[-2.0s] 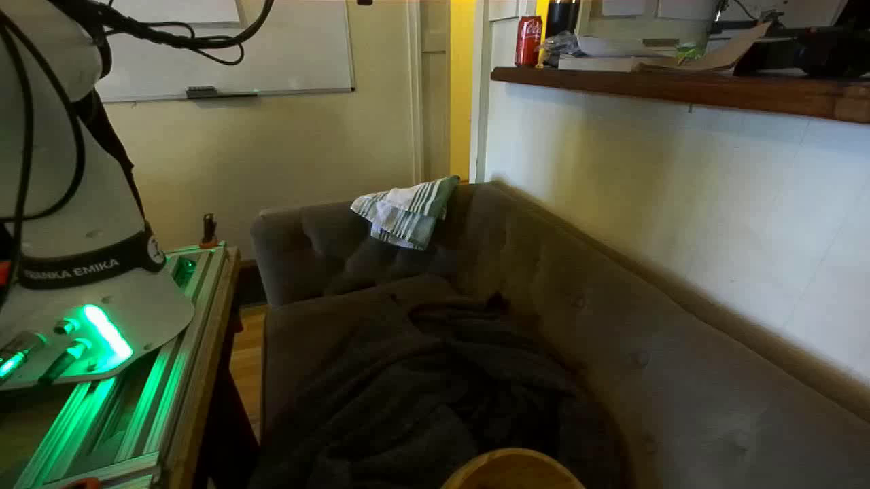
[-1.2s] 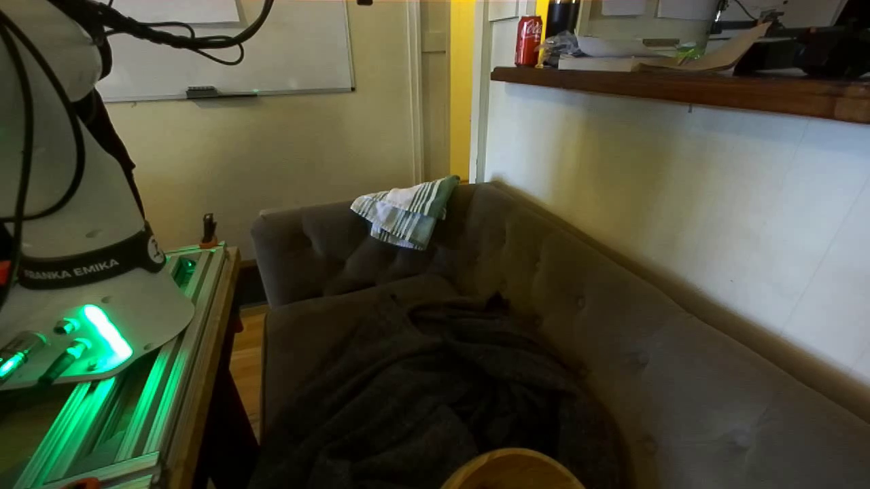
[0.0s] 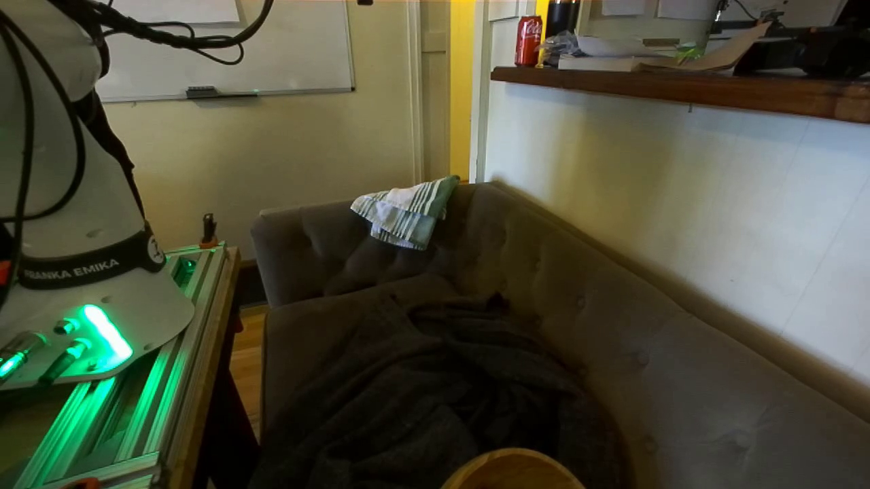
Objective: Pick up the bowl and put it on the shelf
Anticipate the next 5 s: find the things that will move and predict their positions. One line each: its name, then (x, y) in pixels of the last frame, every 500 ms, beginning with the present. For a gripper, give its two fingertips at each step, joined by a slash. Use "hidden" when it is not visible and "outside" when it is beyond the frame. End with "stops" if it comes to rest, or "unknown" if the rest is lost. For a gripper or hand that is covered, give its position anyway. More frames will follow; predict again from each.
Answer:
gripper: outside/(370, 3) (445, 24)/(412, 36) (455, 136)/(422, 129) (432, 221)/(412, 199) (427, 232)/(409, 202) (381, 334)/(385, 265) (364, 372)/(371, 300) (386, 373)/(387, 304) (416, 342)/(405, 264) (432, 340)/(416, 262) (477, 391)/(443, 319)

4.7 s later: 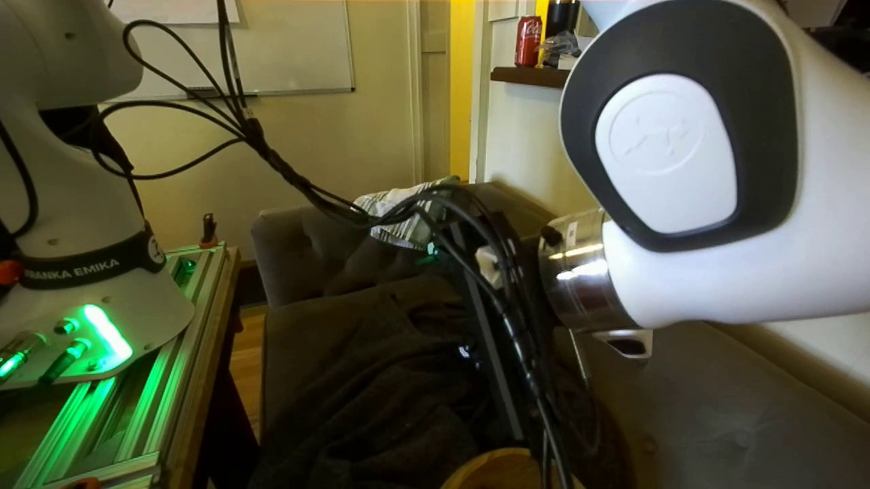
gripper: (442, 343)/(419, 269) (513, 420)/(470, 352) (521, 445)/(481, 381) (529, 453)/(486, 388) outside/(486, 436) outside/(472, 463) outside/(443, 465) outside/(439, 458) outside/(438, 441) outside/(455, 474) outside/(471, 480)

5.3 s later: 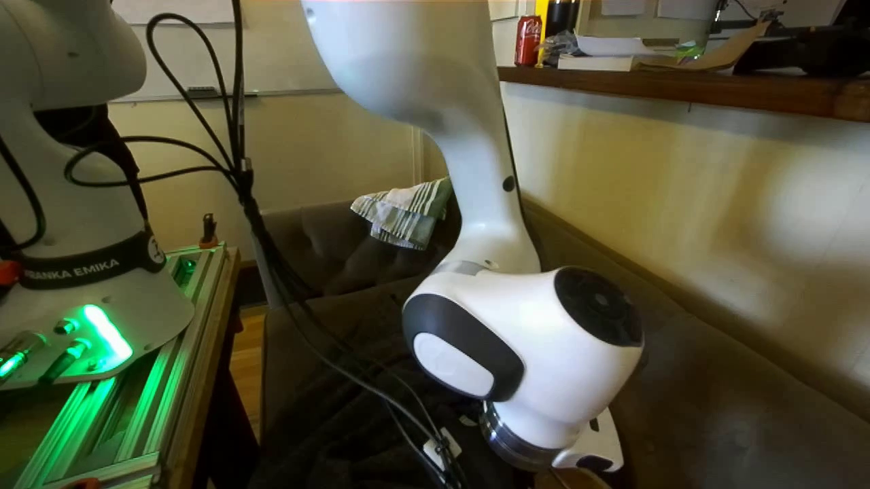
wooden bowl: (555, 488) (540, 480) (523, 454) (568, 409) (612, 364) (596, 366) (613, 295) (655, 232) (710, 212) (682, 132) (655, 51)
gripper: outside outside/(450, 484) (433, 420)/(421, 413) (456, 351)/(444, 348) (484, 326)/(471, 326) (474, 327)/(461, 327) (501, 276)/(488, 278) (522, 229)/(510, 235) (579, 220)/(567, 229) (632, 167)/(621, 178) (587, 57)/(576, 67)

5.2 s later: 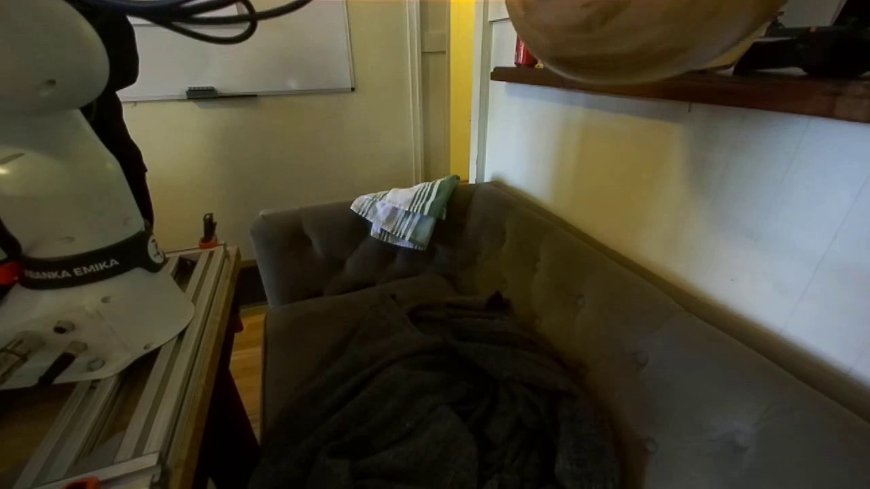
wooden bowl: (644, 19) (624, 7) (621, 9) (608, 1) (619, 4) (629, 7) (654, 14) (680, 16) (704, 16) (724, 16) (743, 16)
gripper: outside outside outside outside outside outside (622, 4)/(616, 8) outside outside outside/(663, 1) (689, 1)/(680, 6)

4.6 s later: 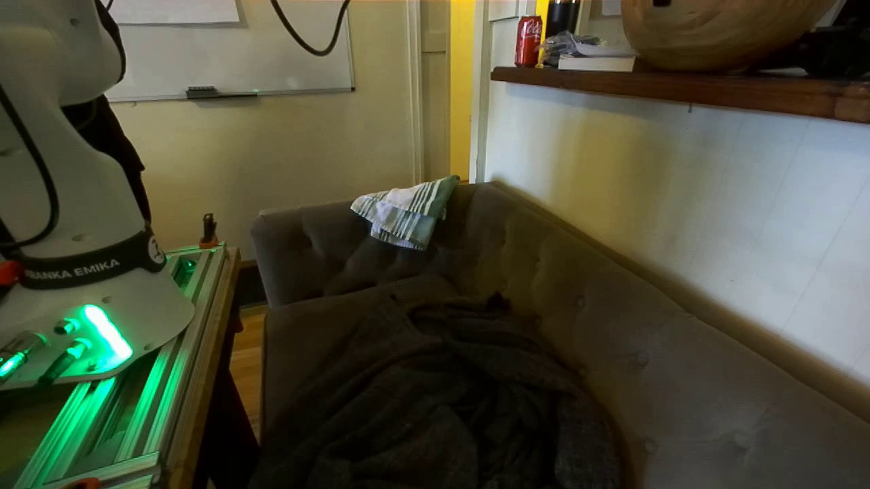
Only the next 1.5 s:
wooden bowl: (729, 16) (746, 16) (755, 16) (755, 16)
gripper: outside/(666, 3) (691, 2)/(683, 7) outside outside

